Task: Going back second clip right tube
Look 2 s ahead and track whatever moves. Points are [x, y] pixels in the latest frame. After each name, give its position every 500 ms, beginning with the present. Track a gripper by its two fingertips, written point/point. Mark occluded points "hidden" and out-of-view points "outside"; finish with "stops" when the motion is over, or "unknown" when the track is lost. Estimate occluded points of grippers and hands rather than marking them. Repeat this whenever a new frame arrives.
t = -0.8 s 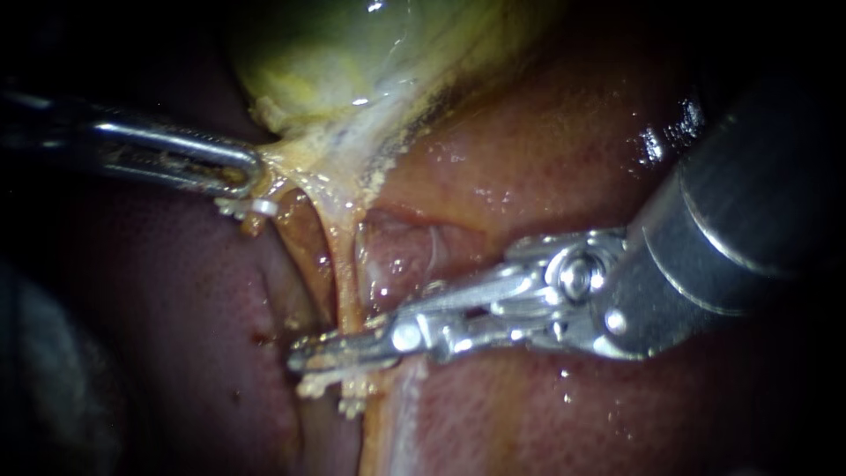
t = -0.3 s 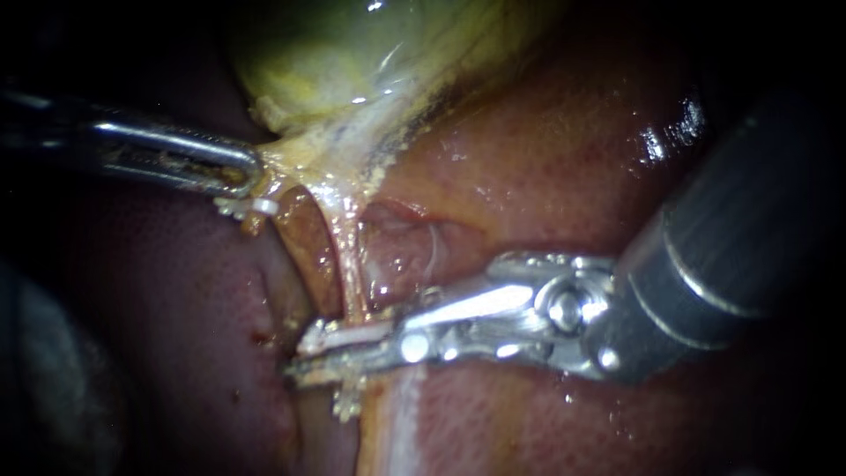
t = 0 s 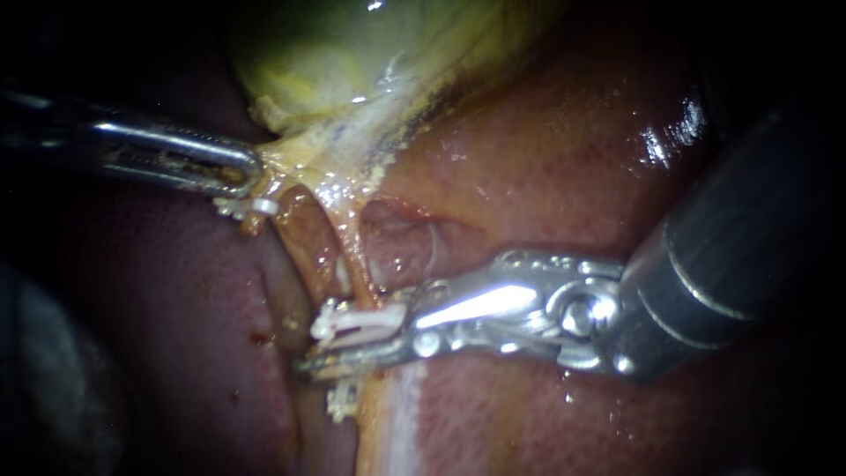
right gripper: [325, 308]/[297, 369] [362, 281]/[338, 352] [421, 254]/[406, 335] [488, 232]/[484, 322] [506, 230]/[502, 321]

